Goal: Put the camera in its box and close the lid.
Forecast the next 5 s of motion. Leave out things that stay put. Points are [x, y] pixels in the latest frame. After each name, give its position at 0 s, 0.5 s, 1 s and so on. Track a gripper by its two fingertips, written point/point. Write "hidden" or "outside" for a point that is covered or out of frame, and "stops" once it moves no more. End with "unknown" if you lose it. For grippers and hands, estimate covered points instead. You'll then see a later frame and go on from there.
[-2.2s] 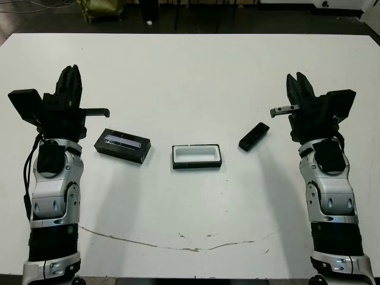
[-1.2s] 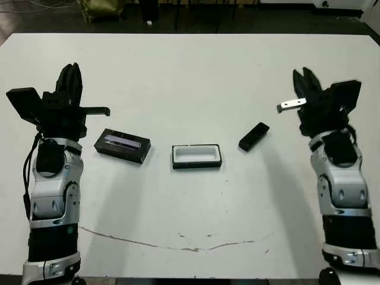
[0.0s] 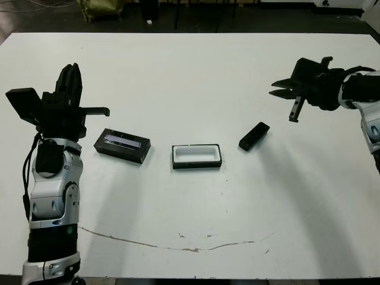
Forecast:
small black camera: [254, 137] [254, 137] [254, 137] [254, 137] [254, 137] [253, 136] [249, 135] [243, 134] [239, 134] [236, 134] [233, 135]
right gripper: [269, 93]/[271, 85] [273, 110]/[274, 103] [273, 129]/[273, 122] [276, 142]/[276, 135] [272, 141]/[272, 135] [266, 136]/[268, 130] [259, 131]/[260, 125] [248, 129]/[249, 123] [241, 126]/[241, 121] [236, 125]/[237, 120] [232, 124]/[233, 120]

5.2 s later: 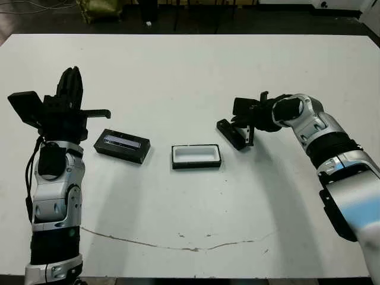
right gripper: [230, 124]/[231, 120] [241, 108]/[244, 103] [253, 92]/[257, 87] [261, 85]/[267, 80] [259, 100]/[270, 91] [244, 128]/[266, 105] [232, 146]/[258, 112] [227, 147]/[251, 117] [222, 148]/[244, 123] [220, 148]/[238, 131] [225, 145]/[237, 137]

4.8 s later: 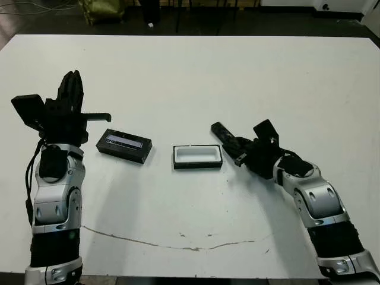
small black camera: [226, 138] [231, 135] [245, 113] [232, 94] [211, 107] [199, 126] [198, 134] [196, 141] [195, 144] [195, 147] [195, 149]
right gripper: [223, 145]/[235, 138] [227, 144]/[240, 135] [242, 124]/[256, 113] [233, 107]/[245, 92] [217, 119]/[223, 100] [209, 136]/[210, 117] [208, 142]/[207, 124] [207, 148]/[204, 131] [206, 151]/[202, 134] [205, 154]/[201, 137] [204, 156]/[200, 139]

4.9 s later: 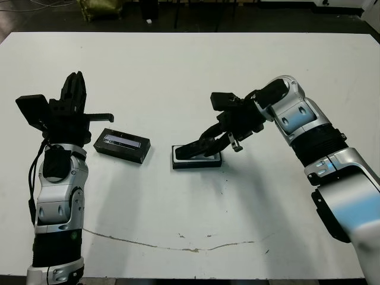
right gripper: [204, 156]/[199, 139] [205, 158]/[200, 141] [204, 163]/[192, 145] [201, 161]/[194, 122] [201, 122]/[212, 84] [214, 99]/[230, 76] [207, 115]/[218, 99] [201, 130]/[206, 121] [209, 139]/[213, 131] [220, 145]/[224, 138] [245, 133]/[250, 128]

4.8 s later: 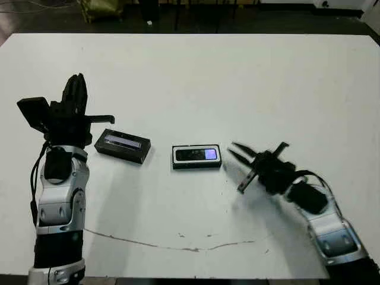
black box lid: [122, 145] [122, 145] [122, 145] [122, 145] [122, 145] [121, 148] [119, 153] [113, 158] [103, 160] [93, 163] [87, 164]
left gripper: [74, 75]/[81, 73] [73, 64]/[80, 63] [88, 77]/[94, 76] [114, 104]/[119, 104] [141, 132]/[144, 131] [138, 145]/[141, 143] [141, 157]/[145, 155] [137, 164]/[141, 162] [143, 154]/[146, 150] [149, 144]/[151, 139] [137, 140]/[146, 134]
right gripper: [227, 149]/[232, 142] [272, 110]/[279, 105] [289, 96]/[296, 93] [288, 100]/[295, 97] [286, 104]/[293, 102] [286, 106]/[293, 103] [285, 106]/[292, 104] [286, 108]/[292, 106] [285, 109]/[292, 107] stops

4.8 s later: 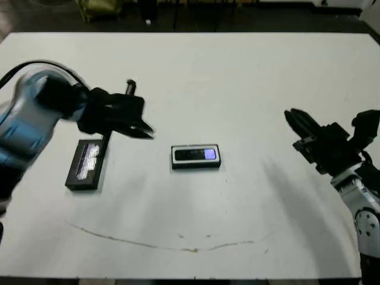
left gripper: [153, 138]/[154, 132] [113, 142]/[134, 138] [73, 146]/[114, 144] [54, 152]/[105, 151] [61, 161]/[109, 158] [62, 167]/[110, 164] [64, 171]/[112, 171] [68, 175]/[116, 173] [69, 173]/[115, 171] [70, 170]/[114, 169] [68, 166]/[111, 166]
right gripper: [285, 111]/[292, 109] [283, 113]/[289, 111] [281, 115]/[287, 113] [279, 117]/[285, 115] [278, 119]/[283, 117] [276, 121]/[282, 119] stops

